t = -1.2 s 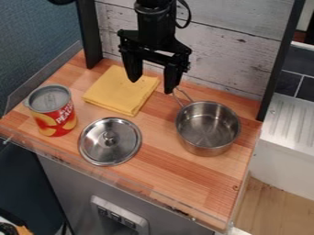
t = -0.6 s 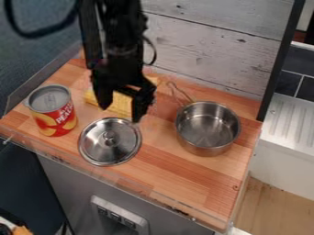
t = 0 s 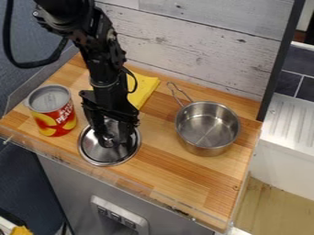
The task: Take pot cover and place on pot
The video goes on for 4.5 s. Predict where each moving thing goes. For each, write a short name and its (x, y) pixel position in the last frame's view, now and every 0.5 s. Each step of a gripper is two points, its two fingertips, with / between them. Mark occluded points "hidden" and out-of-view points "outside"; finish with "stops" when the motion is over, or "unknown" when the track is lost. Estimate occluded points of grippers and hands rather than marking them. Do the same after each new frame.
round steel pot lid: (110, 141) (109, 142) (105, 141) (128, 123) (168, 109) (202, 118) (215, 123) (211, 121) (208, 121) (207, 122)
black robot gripper: (100, 136)/(124, 142) (104, 135)/(121, 142) (101, 135)/(112, 140) (124, 118)/(135, 122) (163, 103)/(176, 108) (197, 112)/(210, 117) (211, 117)/(223, 123) (206, 115)/(218, 121) (197, 114)/(216, 122) (191, 112)/(217, 124)

